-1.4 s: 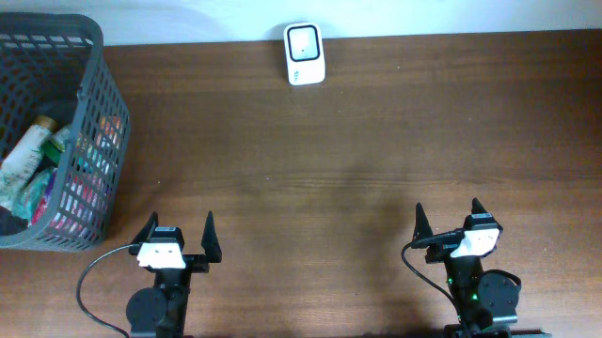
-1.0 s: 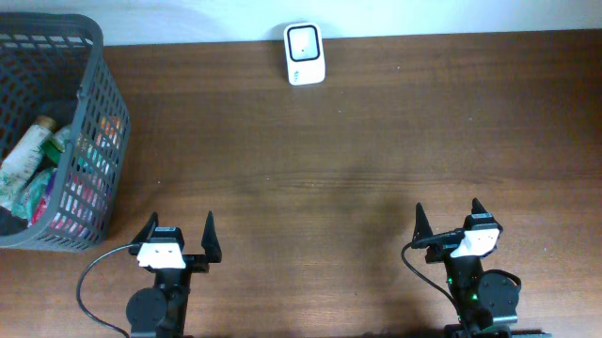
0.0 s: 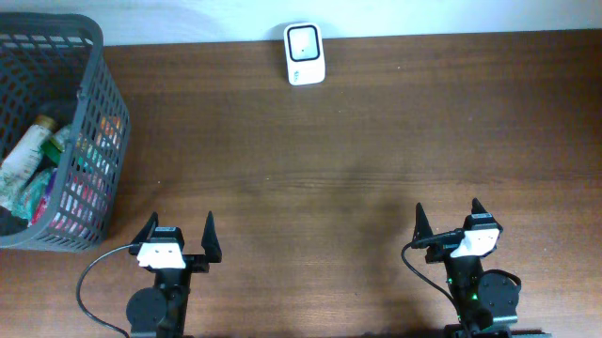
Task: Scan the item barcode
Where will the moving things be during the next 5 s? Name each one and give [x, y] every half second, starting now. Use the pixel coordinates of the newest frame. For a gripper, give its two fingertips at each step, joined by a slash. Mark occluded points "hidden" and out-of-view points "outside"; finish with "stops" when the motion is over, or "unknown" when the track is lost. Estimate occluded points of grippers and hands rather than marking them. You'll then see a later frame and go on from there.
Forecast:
robot's left gripper: [157, 213]/[208, 213] [171, 199]/[229, 221] [127, 184]/[203, 214] [116, 97]/[190, 118] [56, 51]/[123, 36] outside outside/[44, 131] [23, 179]/[61, 142] [36, 188]/[68, 151] [51, 200]/[81, 166] [81, 201]/[84, 198]

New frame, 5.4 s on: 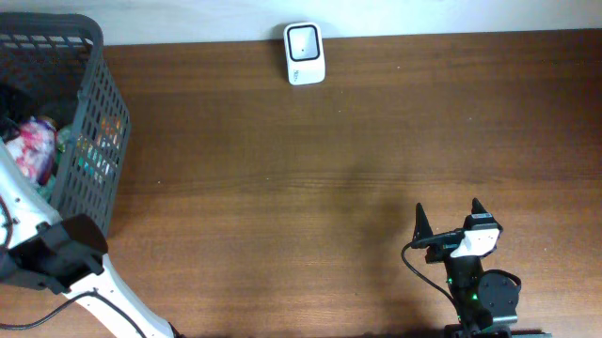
red and purple packet: [31, 150] [2, 86] [164, 98] [274, 121] [309, 147] [330, 148] stops
robot's left gripper: [18, 130]/[18, 130] outside [193, 31]/[193, 31] [296, 114]/[296, 114] [324, 129]/[330, 130] [281, 67]/[310, 70] [19, 57]/[83, 29] outside/[29, 115] [14, 186]/[58, 168] [14, 206]/[54, 198] [27, 194]/[54, 189]

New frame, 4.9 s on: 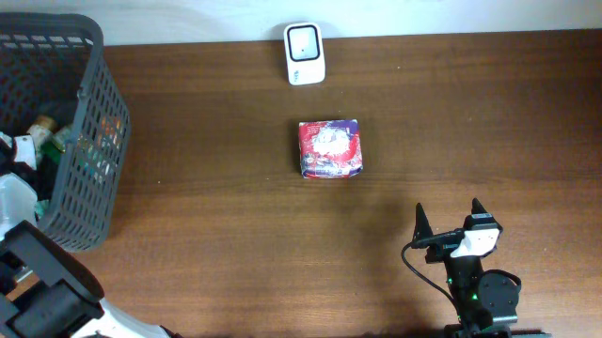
teal wipes pouch: [35, 193] [15, 156] [46, 125] [154, 103] [236, 108] [277, 148] [291, 158] stops
robot's left gripper: [19, 192]/[48, 186] [26, 180]/[27, 180] [27, 100]/[27, 99] [143, 77]/[143, 76] [241, 108]/[241, 108] [278, 148]/[283, 148] [275, 112]/[295, 111] [61, 114]/[124, 92] [17, 162]/[59, 121] [10, 150]/[44, 116] [8, 133]/[11, 130]

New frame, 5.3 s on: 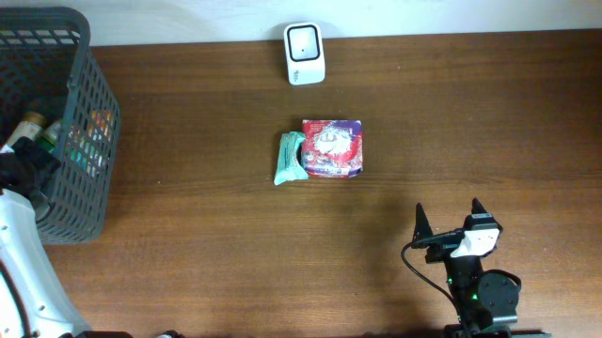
small teal tissue pack: [85, 157] [92, 161] [99, 172] [99, 172] [99, 172] [99, 172] [99, 172] [97, 172] [102, 115] [183, 99] [232, 129]
small orange tissue pack: [99, 125] [103, 128] [107, 138] stops
grey plastic basket: [46, 125] [49, 129] [54, 140] stops
white tube with gold cap: [12, 158] [18, 165] [24, 176] [24, 176] [24, 176] hidden [24, 176] [24, 176] hidden [24, 176] [24, 176]
small green-lidded jar: [52, 138] [55, 142] [62, 153] [62, 153] [62, 153] [62, 153] [62, 153] [62, 153] [62, 153] hidden hidden
robot's left gripper: [35, 174]/[35, 174] [35, 217]/[35, 217] [35, 232]/[35, 232] outside outside/[17, 121] [43, 176]/[63, 144] [88, 189]/[105, 159] [99, 182]/[102, 177] [22, 121]/[26, 115] [221, 96]/[227, 94] [254, 133]/[259, 132]

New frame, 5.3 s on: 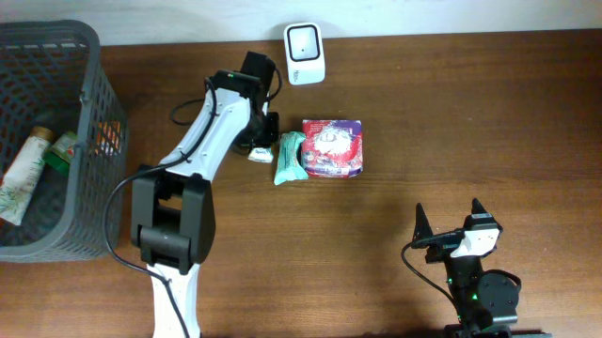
small orange tissue pack: [107, 138] [107, 138] [107, 138] [107, 138] [107, 138] [107, 138] [107, 138] [107, 138] [107, 138] [107, 138] [69, 104]
robot's left gripper: [256, 143]/[267, 143] [243, 139]/[278, 139] [165, 66]/[217, 55] outside/[37, 63] [15, 134]/[34, 114] [62, 138]/[79, 124] [43, 145]/[83, 133] [89, 131]/[100, 127] [105, 156]/[115, 152] [99, 153]/[119, 144] [82, 139]/[82, 139]

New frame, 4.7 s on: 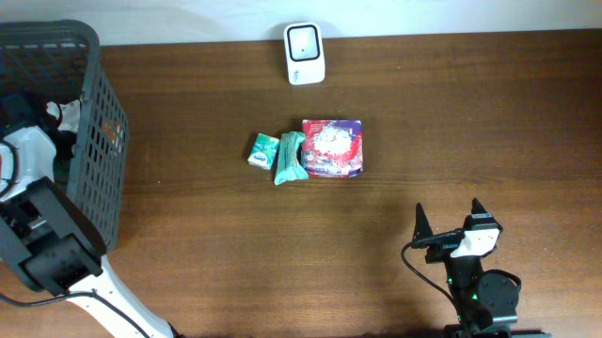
small orange tissue pack: [107, 138] [44, 82] [141, 65] [239, 117] [240, 136] [240, 148] stops
robot's left gripper: [110, 149]/[112, 149] [48, 97]/[48, 97] [158, 85]/[158, 85] [231, 127]/[231, 127] [231, 149]/[245, 147] [197, 84]/[247, 82] [128, 74]/[188, 65] outside/[56, 64] outside/[39, 130] [16, 162]/[52, 163] [14, 166]/[47, 173]

